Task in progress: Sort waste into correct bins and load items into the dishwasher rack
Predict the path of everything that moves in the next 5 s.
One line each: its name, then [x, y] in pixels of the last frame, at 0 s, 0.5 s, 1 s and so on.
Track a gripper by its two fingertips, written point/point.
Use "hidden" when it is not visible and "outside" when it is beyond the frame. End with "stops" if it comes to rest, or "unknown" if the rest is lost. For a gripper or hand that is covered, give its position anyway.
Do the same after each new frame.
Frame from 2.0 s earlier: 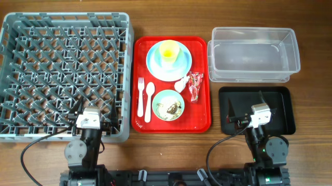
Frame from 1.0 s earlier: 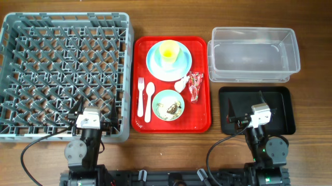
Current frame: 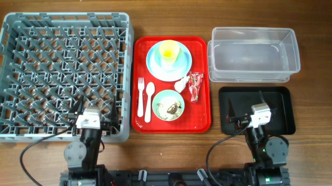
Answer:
crumpled white napkin: [182, 84] [182, 84] [182, 84] [182, 84] [182, 84] [182, 84] [182, 84] hidden hidden [224, 63] [224, 63]
robot's left gripper: [83, 96]/[112, 98] [51, 13]/[87, 8] [115, 50]/[115, 50] [136, 75]/[136, 75] [52, 68]/[52, 68] [53, 81]/[57, 74] [61, 81]/[71, 70] [62, 79]/[70, 71] [67, 77]/[67, 77] [62, 81]/[71, 72] [63, 82]/[72, 73]
robot's right gripper: [229, 98]/[258, 92] [229, 98]/[258, 92] [229, 98]/[258, 92] [229, 98]/[258, 92] [226, 97]/[255, 87] [222, 49]/[228, 47] [173, 77]/[187, 78] [177, 85]/[181, 86] [252, 52]/[252, 52] [234, 58]/[248, 63] [191, 92]/[204, 93]

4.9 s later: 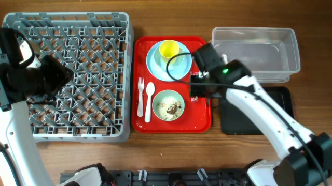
red wrapper: [195, 86] [195, 86] [228, 43] hidden [245, 55] stops
green bowl: [168, 105] [168, 105] [168, 105] [168, 105] [168, 105] [168, 105] [168, 105] [172, 107] [233, 95] [246, 96] [259, 98]
robot's right gripper: [192, 90]/[205, 91] [193, 96]/[199, 97] [209, 57]/[210, 57] [224, 57]/[237, 60] [144, 127]/[155, 121] [146, 115]/[155, 109] [153, 113]/[158, 110] [159, 115]/[159, 115] [219, 97]/[219, 97] [240, 91]/[240, 91] [264, 87]/[264, 87]

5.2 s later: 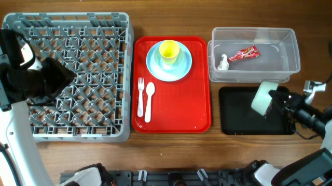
green bowl: [265, 98] [261, 95] [258, 92] [245, 88] [209, 89] [195, 96] [192, 97] stops
white plastic spoon: [149, 101] [149, 101] [149, 101] [149, 101] [149, 101] [149, 101] [149, 101] [149, 101] [149, 101] [149, 101] [135, 91]
robot's left gripper: [62, 86]/[74, 75] [62, 86]/[74, 75] [62, 86]/[74, 75] [62, 86]/[74, 75] [63, 87]/[74, 75] [63, 87]/[74, 76] [122, 80]/[128, 78] [148, 91]/[153, 90] [146, 98]/[153, 97] [146, 102]/[154, 101] [149, 103]/[150, 103]
robot's right gripper: [270, 92]/[270, 92] [277, 84]/[277, 84] [274, 87]/[274, 87] [255, 85]/[255, 85] [198, 91]/[198, 91] [176, 96]/[189, 95] [238, 71]/[270, 75] [235, 69]/[267, 74] [217, 69]/[244, 72] [209, 58]/[234, 61] [209, 58]/[234, 61]

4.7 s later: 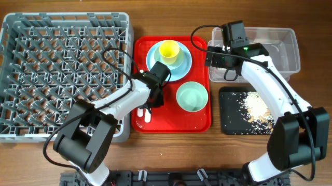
white plastic spoon: [149, 101] [125, 83] [106, 69] hidden hidden [96, 83] [96, 83] [96, 83] [96, 83] [96, 83] hidden
white plastic fork: [141, 97] [141, 97] [141, 97] [141, 97] [141, 97] [141, 97] [143, 96] hidden hidden [102, 74] hidden
robot's left gripper: [146, 103]/[154, 103] [150, 84]/[150, 84] [97, 70]/[97, 70] [79, 68]/[85, 67] [128, 75]/[130, 75] [141, 95]/[148, 95] [140, 99]/[146, 98] [118, 60]/[118, 60] [86, 63]/[86, 63] [86, 65]/[95, 66] [141, 73]/[145, 73]

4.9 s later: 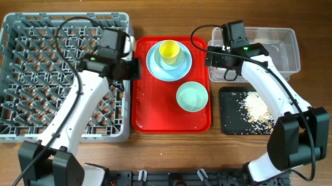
yellow cup: [169, 52] [169, 52] [169, 52] [169, 52] [169, 52] [169, 53] hidden [84, 27] [91, 25] hidden [117, 43]
robot's left gripper: [133, 70]/[137, 70] [177, 95]/[187, 94] [175, 92]/[183, 91] [148, 41]/[153, 38] [160, 55]/[165, 54] [161, 54]/[161, 54] [90, 13]/[90, 13] [81, 26]/[81, 26] [93, 35]/[94, 35] [122, 46]/[124, 46] [167, 81]/[176, 81]

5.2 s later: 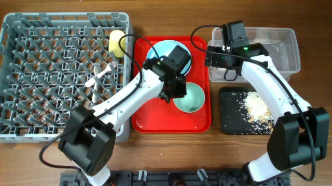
green bowl: [189, 97] [189, 97] [192, 100] [83, 94] [76, 91] [85, 101] [105, 106] [109, 108] [112, 110] stops
light blue bowl: [169, 56] [169, 56] [169, 56] [169, 56] [169, 56] [169, 56] [169, 56] [169, 56] [169, 56] [164, 53] [142, 40]
robot's left gripper: [172, 94]/[181, 93] [172, 100]/[177, 99] [176, 103]/[177, 103] [67, 105]/[67, 105] [62, 99]/[62, 99] [84, 98]/[84, 98] [107, 107]/[109, 108] [123, 106]/[132, 106] [155, 51]/[164, 47] [155, 61]/[155, 61] [95, 44]/[95, 44]

